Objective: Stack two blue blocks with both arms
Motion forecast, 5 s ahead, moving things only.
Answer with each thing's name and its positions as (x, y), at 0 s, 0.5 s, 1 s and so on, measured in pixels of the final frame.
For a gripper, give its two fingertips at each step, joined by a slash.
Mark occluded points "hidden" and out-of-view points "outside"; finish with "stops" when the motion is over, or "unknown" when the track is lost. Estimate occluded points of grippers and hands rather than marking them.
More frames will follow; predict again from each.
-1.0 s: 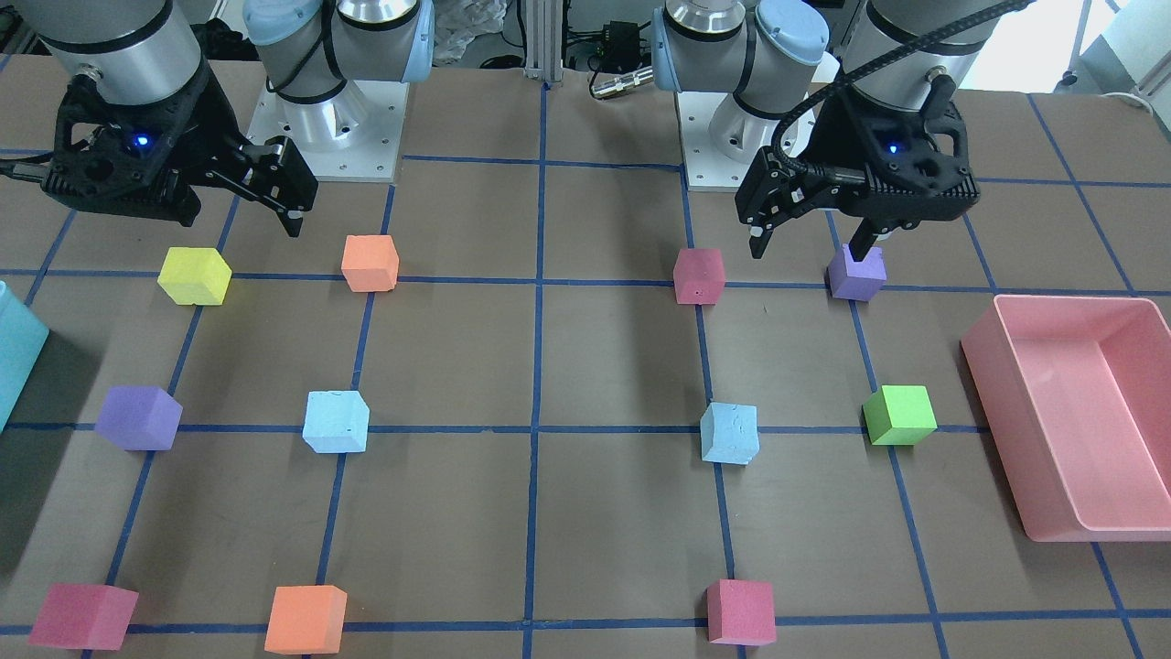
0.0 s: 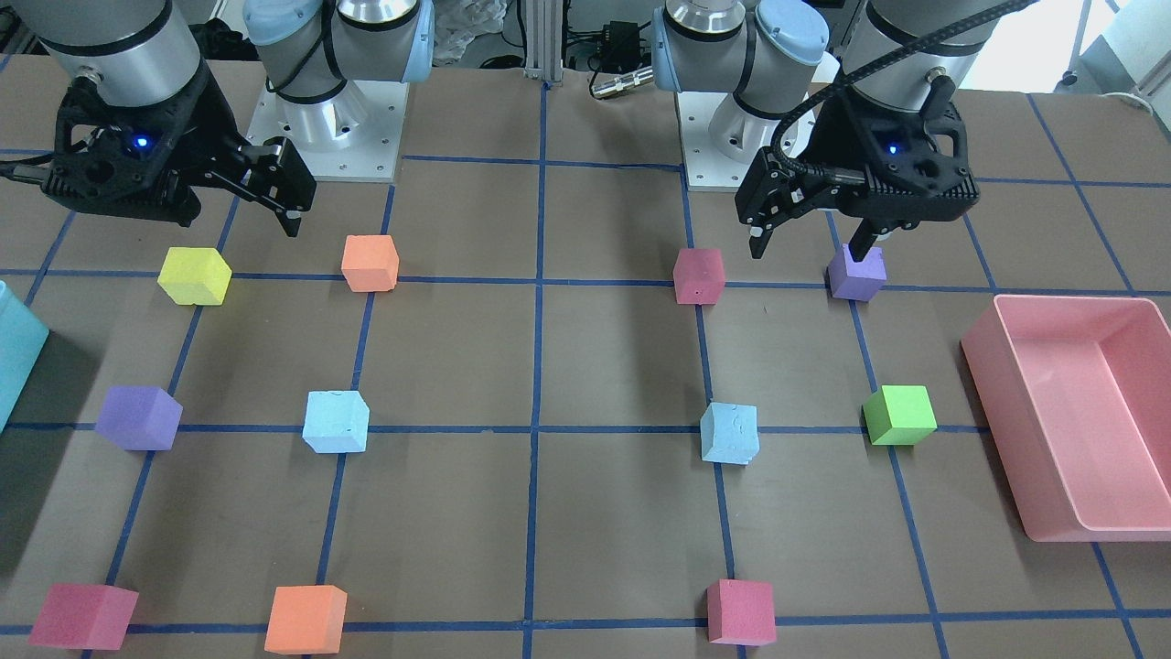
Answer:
light blue block: (335, 421) (335, 421) (335, 421) (335, 421) (335, 421) (335, 421) (335, 421) (376, 389) (421, 355) (469, 334) (517, 314)
robot's left gripper: (849, 256)/(758, 254) (848, 257)/(757, 254) (848, 257)/(757, 254) (846, 258)/(756, 255) (828, 267)/(743, 265) (796, 344)/(721, 344) (775, 405)/(708, 405) (771, 424)/(704, 424) (766, 429)/(701, 428) stops
robot's right gripper: (293, 229)/(195, 219) (293, 232)/(195, 224) (305, 323)/(213, 315) (334, 404)/(251, 404) (356, 414)/(281, 416) (365, 418)/(294, 419) (367, 426)/(301, 427) (355, 428)/(312, 429) (438, 359)/(396, 358) (519, 309)/(481, 308) (540, 311)/(503, 312)

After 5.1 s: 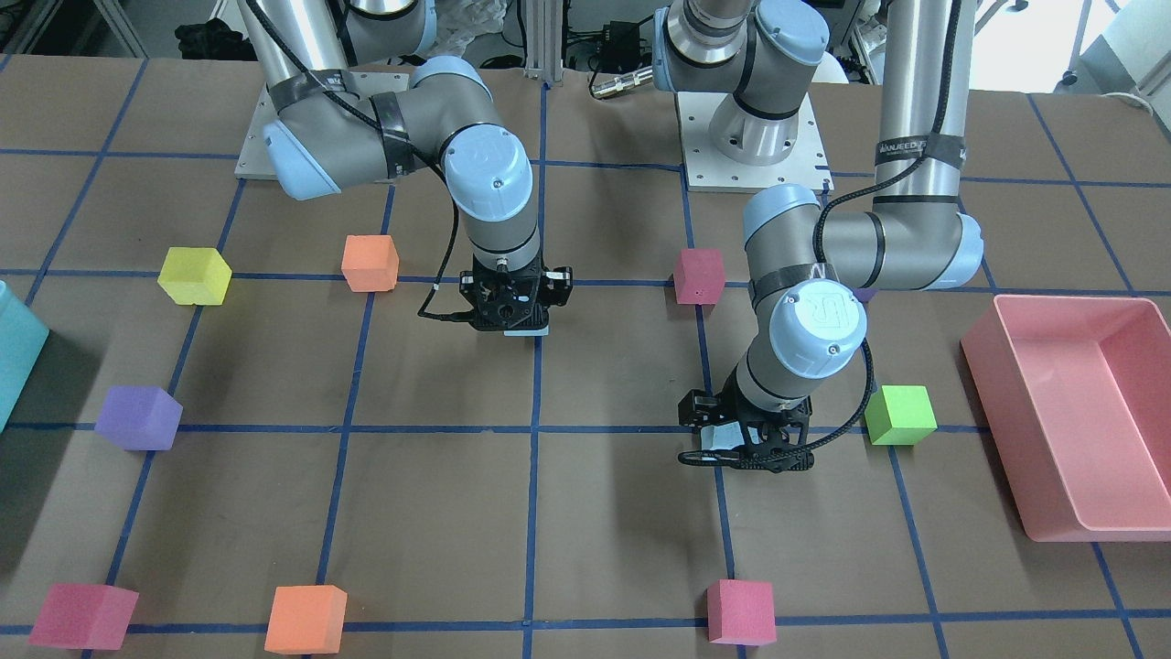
light blue block: (728, 432) (728, 435) (729, 422) (731, 400) (681, 360) (607, 312) (549, 296) (538, 292) stops
robot's left gripper: (761, 429)/(697, 428) (754, 432)/(702, 429) (751, 440)/(712, 437) (751, 407)/(712, 403) (715, 350)/(678, 347) (627, 308)/(592, 305) (565, 290)/(531, 288) (554, 289)/(520, 286) (560, 286)/(527, 284) (559, 286)/(525, 285) (577, 277)/(511, 272)
robot's right gripper: (542, 311)/(506, 313) (547, 311)/(511, 313) (554, 310)/(518, 312) (568, 311)/(507, 314) (530, 314)/(463, 316) (448, 311)/(371, 312) (374, 304)/(289, 299) (329, 281)/(239, 271) (309, 275)/(217, 264) (302, 270)/(209, 259) (303, 265)/(210, 255)

